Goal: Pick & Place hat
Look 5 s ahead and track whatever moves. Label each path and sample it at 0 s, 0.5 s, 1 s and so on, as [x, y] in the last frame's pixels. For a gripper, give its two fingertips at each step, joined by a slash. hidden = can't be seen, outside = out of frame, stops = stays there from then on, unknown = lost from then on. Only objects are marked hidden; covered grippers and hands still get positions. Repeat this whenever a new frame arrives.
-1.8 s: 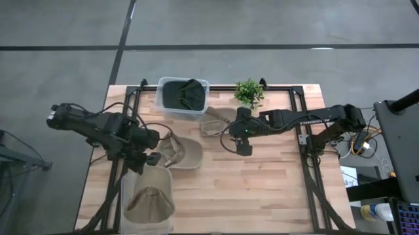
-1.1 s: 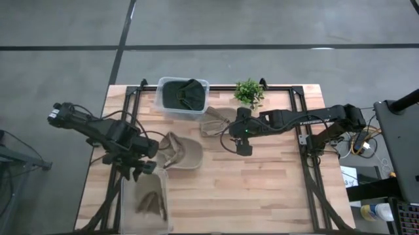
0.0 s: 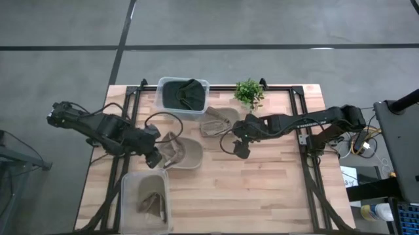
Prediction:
tan baseball cap: [219, 122] [219, 122] [219, 122] [219, 122] [220, 122] [221, 121] [219, 134] [215, 156] [208, 173] [198, 176] [193, 173]
robot's left gripper: [157, 151]/[160, 156] [172, 128]/[175, 134] [172, 125]/[176, 132] [172, 125]/[176, 132] [172, 126]/[176, 132] [173, 126]/[176, 132] [173, 129]/[176, 135] [174, 138]/[177, 143] [181, 138]/[185, 141] [188, 148]/[191, 150] [187, 154]/[190, 156]
robot's right gripper: [234, 143]/[237, 134] [238, 145]/[242, 137] [235, 141]/[236, 132] [233, 137]/[235, 129] [232, 135]/[233, 127] [233, 132]/[233, 131] [235, 141]/[235, 141] [235, 158]/[235, 158] [229, 172]/[229, 171] [219, 174]/[219, 174] [214, 171]/[214, 171]

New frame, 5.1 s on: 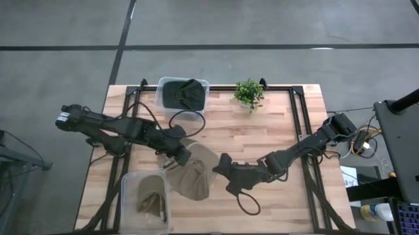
tan baseball cap: [192, 172] [183, 172] [157, 185] [150, 193] [160, 196] [163, 199] stops
clear plastic bin: [146, 202] [146, 202] [146, 202] [147, 202] [158, 203] stops
robot's left gripper: [188, 155]/[189, 155] [178, 156]/[178, 156] [151, 165]/[152, 166] [142, 176]/[143, 176] [147, 188]/[148, 188] [140, 194]/[145, 195] [155, 164]/[159, 167] [160, 137]/[163, 143] stops
robot's right gripper: [214, 170]/[214, 170] [221, 164]/[219, 159] [227, 151]/[225, 144] [231, 141]/[229, 134] [231, 141]/[229, 134] [229, 141]/[227, 134] [219, 153]/[218, 146] [209, 143]/[211, 137] [200, 143]/[202, 139] [197, 145]/[198, 141] [200, 143]/[200, 143]

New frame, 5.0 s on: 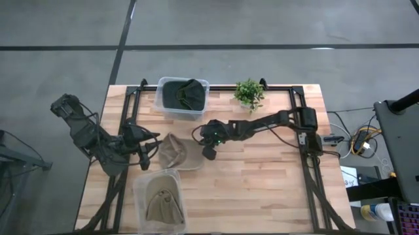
tan baseball cap: [181, 153] [193, 156] [208, 152] [213, 156] [210, 162] [203, 166] [200, 166] [197, 163] [198, 163] [176, 172] [167, 187]
robot's left gripper: [160, 135]/[162, 141] [162, 137]/[165, 143] [165, 134]/[168, 140] [173, 132]/[176, 137] [184, 123]/[185, 127] [193, 133]/[195, 137] [194, 138]/[195, 142] [195, 140]/[197, 144] [196, 140]/[196, 140] [171, 149]/[171, 150] [161, 170]/[161, 170]
robot's right gripper: [200, 143]/[200, 143] [210, 144]/[210, 144] [224, 139]/[224, 139] [234, 136]/[234, 135] [227, 142]/[226, 142] [215, 142]/[215, 142] [212, 143]/[212, 143] [211, 137]/[211, 137] [210, 138]/[210, 136] [220, 137]/[217, 128] [222, 123]/[220, 115]

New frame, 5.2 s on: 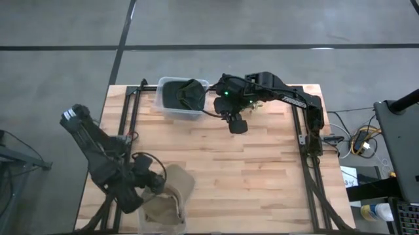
robot's left gripper: [162, 176]/[162, 176] [154, 183]/[158, 185] [159, 165]/[161, 168] [157, 144]/[160, 148] stops
robot's right gripper: [222, 121]/[220, 112] [222, 123]/[220, 114] [216, 136]/[214, 129] [200, 153]/[201, 147] [194, 169]/[196, 166] [192, 177]/[195, 174] [188, 184]/[190, 181] [191, 181]/[191, 181] [194, 171]/[194, 171] [193, 172]/[193, 172] [184, 185]/[184, 185]

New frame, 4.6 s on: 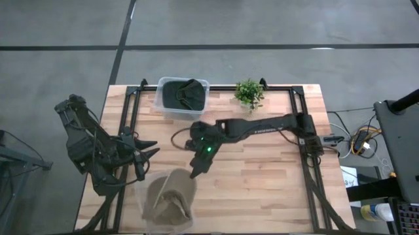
tan baseball cap: [170, 198] [165, 199] [162, 199] [162, 198] stops
robot's left gripper: [157, 143]/[160, 148] [157, 143]/[160, 148] [157, 143]/[160, 148] [159, 149]/[161, 154] [163, 151]/[163, 151] [176, 160]/[176, 160] [159, 139]/[159, 139] [149, 136]/[149, 136] [152, 143]/[152, 143] [155, 152]/[155, 152] [160, 154]/[160, 154]
robot's right gripper: [192, 177]/[192, 177] [182, 184]/[182, 184] [185, 182]/[184, 178] [193, 175]/[192, 172] [194, 169]/[194, 169] [214, 161]/[214, 161] [251, 143]/[251, 143] [263, 144]/[263, 144] [266, 145]/[266, 145] [267, 151]/[267, 151] [267, 153]/[267, 152]

